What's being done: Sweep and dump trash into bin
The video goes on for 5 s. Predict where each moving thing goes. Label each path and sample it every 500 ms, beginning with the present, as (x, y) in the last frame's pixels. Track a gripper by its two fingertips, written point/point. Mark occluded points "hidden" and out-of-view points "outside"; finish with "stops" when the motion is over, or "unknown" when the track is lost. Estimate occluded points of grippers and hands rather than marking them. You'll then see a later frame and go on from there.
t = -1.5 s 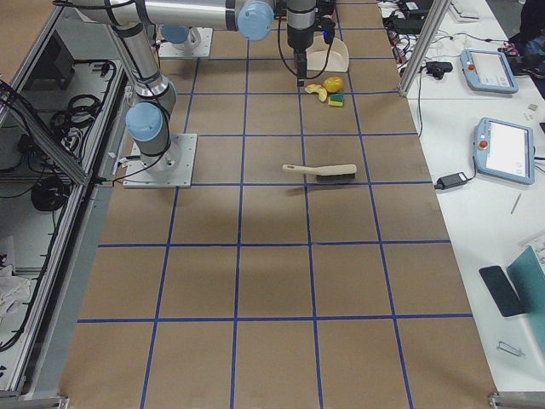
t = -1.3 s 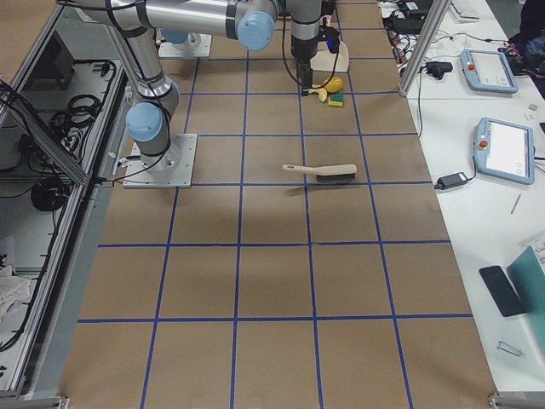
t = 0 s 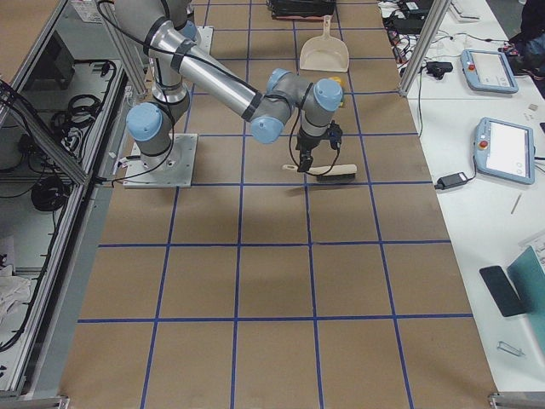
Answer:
beige hand brush with black bristles: (325, 171) (325, 171) (325, 171) (325, 171) (325, 171) (326, 171) (328, 168) (332, 152) (336, 136) (338, 121) (334, 108)
robot's left gripper: outside (327, 2)/(310, 4) (338, 15)/(321, 15) (338, 25)/(322, 25) (337, 28)/(321, 27) (334, 30)/(323, 29) stops
robot's right gripper: (298, 150)/(299, 171) (296, 159)/(299, 178) (294, 162)/(296, 180) (293, 165)/(295, 179) (293, 167)/(294, 177) (293, 169)/(294, 175) (295, 169)/(295, 174) (303, 158)/(304, 163) (308, 139)/(308, 144) (309, 115)/(309, 120) (306, 101)/(305, 106)

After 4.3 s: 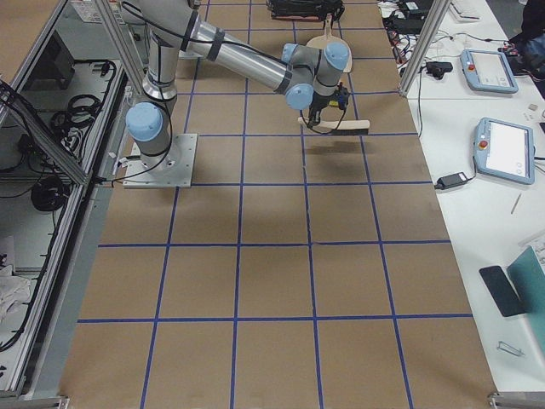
beige hand brush with black bristles: (339, 126) (335, 113) (331, 104) (327, 98) (322, 91) (322, 83) (324, 74) (323, 67) (322, 60) (322, 55) (323, 53)
round yellow toy food: hidden (333, 84) (333, 83) (333, 82) (334, 81) (335, 74) (336, 64) (337, 57) (338, 52) stops
green and yellow sponge: (336, 100) (336, 100) hidden hidden hidden hidden hidden hidden hidden hidden (336, 60)
pale curved bread piece: hidden (317, 91) hidden hidden hidden hidden (313, 73) (315, 68) (317, 65) (318, 60) (318, 60)
robot's right gripper: (309, 123)/(309, 128) (308, 104)/(307, 109) (302, 97)/(302, 101) (297, 90)/(296, 94) (295, 82)/(294, 86) (295, 75)/(293, 79) (298, 64)/(297, 68) (296, 58)/(294, 62) (294, 50)/(293, 55) (294, 44)/(293, 49) (295, 44)/(294, 48)

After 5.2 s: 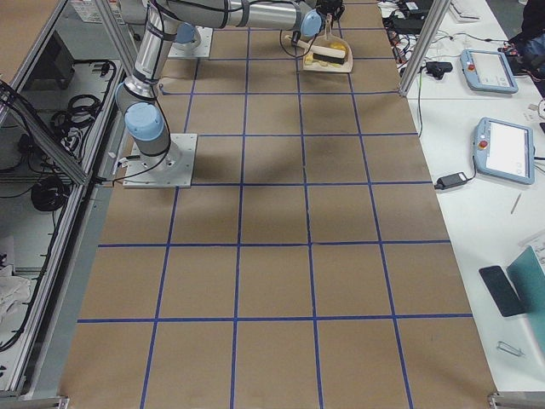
beige hand brush with black bristles: (324, 53) (329, 64) (334, 83) (335, 119) (334, 138) (333, 156) (332, 167) stops
beige dustpan: (328, 52) (329, 47) (329, 36) (325, 10) hidden hidden hidden hidden hidden hidden hidden
round yellow toy food: (337, 49) (339, 43) (338, 32) (331, 6) hidden hidden hidden hidden hidden hidden hidden
green and yellow sponge: (336, 60) (337, 54) (336, 41) (331, 15) hidden hidden hidden hidden hidden hidden hidden
pale curved bread piece: (318, 60) (320, 54) (319, 41) (314, 16) hidden hidden hidden hidden hidden hidden hidden
robot's left gripper: (331, 29)/(325, 29) (331, 28)/(325, 28) (329, 15)/(323, 15) outside outside outside outside outside outside outside outside
robot's right gripper: (295, 43)/(294, 47) (299, 48)/(297, 52) (302, 72)/(301, 76) (303, 112)/(302, 117) (303, 143)/(302, 149) (299, 157)/(299, 163) (300, 163)/(300, 168) (301, 165)/(301, 170) (301, 165)/(302, 170) (301, 166)/(301, 171) (303, 160)/(304, 176)

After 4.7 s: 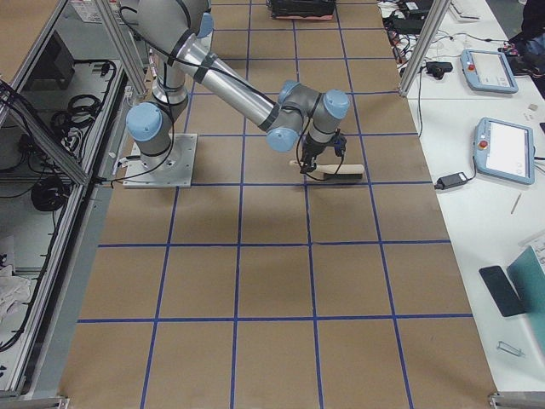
beige dustpan: hidden hidden hidden hidden hidden (322, 16) (325, 38) (325, 43) (325, 48) stops
robot's left gripper: outside outside outside outside outside outside (332, 17)/(325, 17) (330, 26)/(324, 25) (329, 28)/(323, 27) (330, 28)/(322, 28) (333, 20)/(318, 20)
robot's right gripper: (302, 166)/(302, 172) (305, 156)/(306, 175) (313, 139)/(314, 158) (310, 110)/(311, 129) (301, 81)/(302, 99) (290, 68)/(292, 86) (287, 70)/(288, 89) (286, 71)/(287, 89) stops

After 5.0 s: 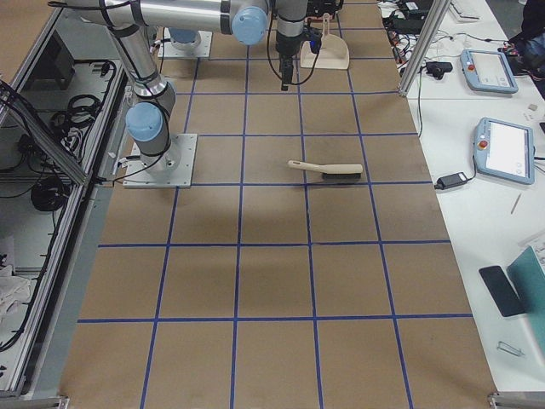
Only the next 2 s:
robot's left gripper: (333, 20)/(318, 19) (330, 4)/(316, 6) outside outside outside

